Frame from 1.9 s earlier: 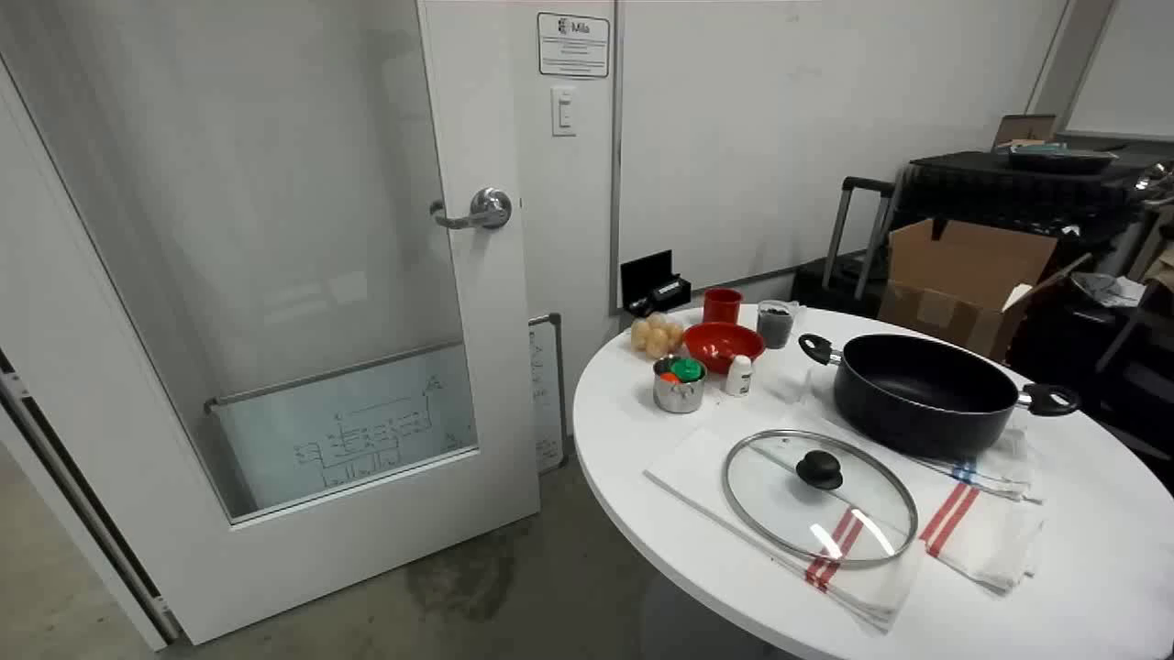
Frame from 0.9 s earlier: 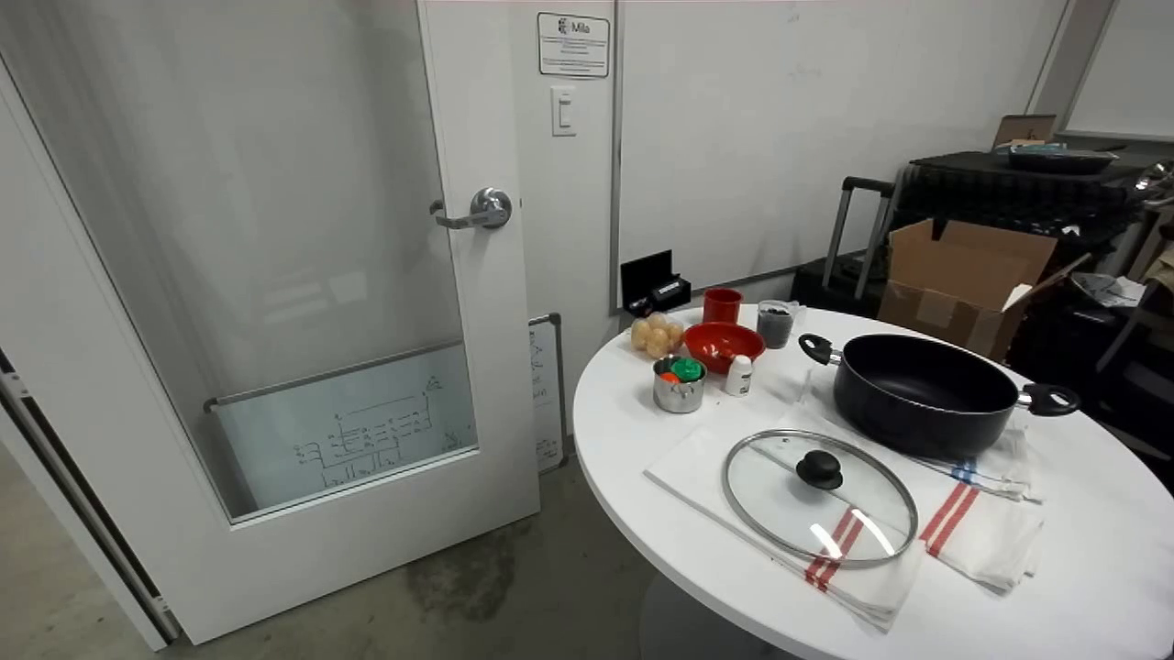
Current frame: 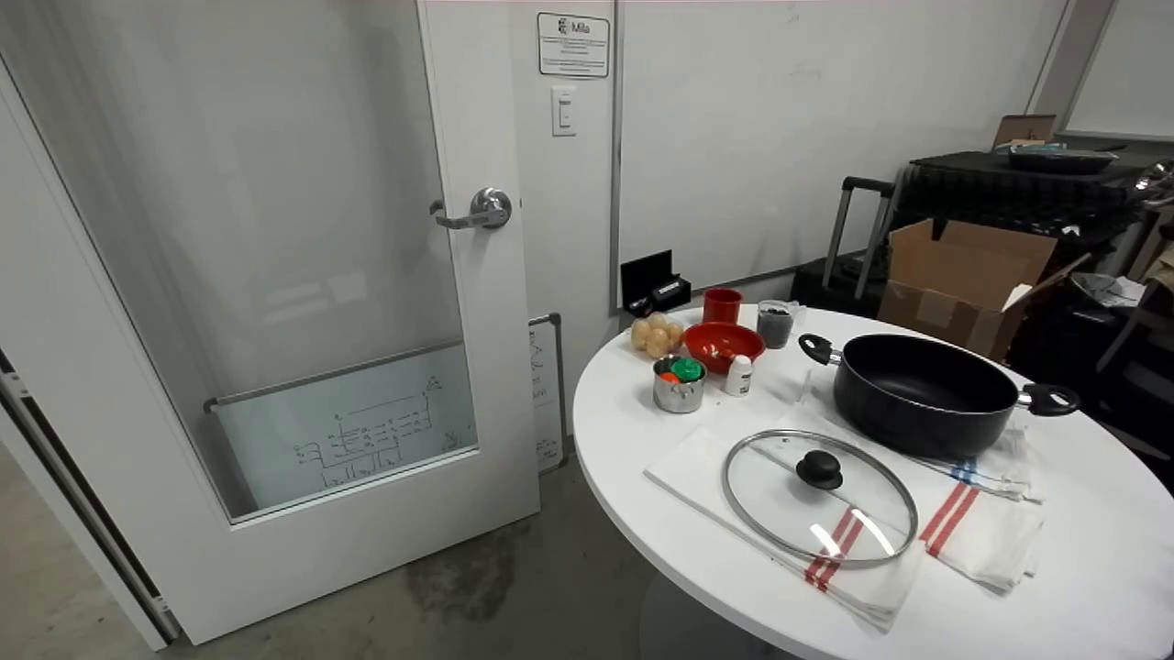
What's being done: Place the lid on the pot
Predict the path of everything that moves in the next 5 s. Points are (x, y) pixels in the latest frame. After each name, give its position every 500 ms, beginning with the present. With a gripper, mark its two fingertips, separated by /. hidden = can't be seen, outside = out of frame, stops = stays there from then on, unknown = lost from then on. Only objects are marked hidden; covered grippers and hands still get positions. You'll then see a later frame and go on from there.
gripper: outside outside (1001, 397)/(997, 451) (903, 435)/(890, 486) (850, 439)/(828, 483) (832, 442)/(806, 480) (830, 440)/(801, 475) (832, 447)/(803, 479) (822, 457)/(805, 474) (822, 457)/(805, 474) (821, 440)/(803, 455)

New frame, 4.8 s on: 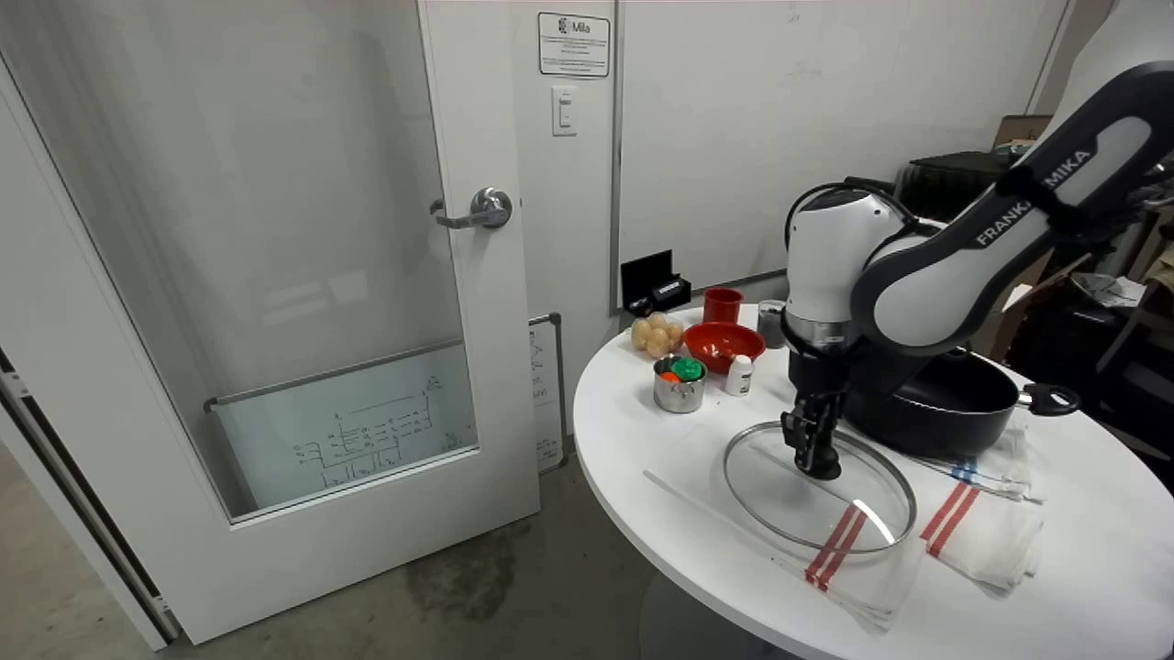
glass lid with black knob: (818, 484) (827, 458) (835, 432) (845, 405) (860, 375) (878, 351) (899, 339) (922, 336) (936, 345) (935, 353) (933, 360)
gripper: (821, 451)/(803, 467) (824, 419)/(806, 435) (833, 394)/(815, 409) (845, 370)/(826, 385) (864, 341)/(844, 353) (884, 318)/(862, 328) (905, 310)/(882, 318) (931, 311)/(906, 318) (944, 319)/(918, 326) (948, 329)/(922, 336) (944, 334)/(917, 340)

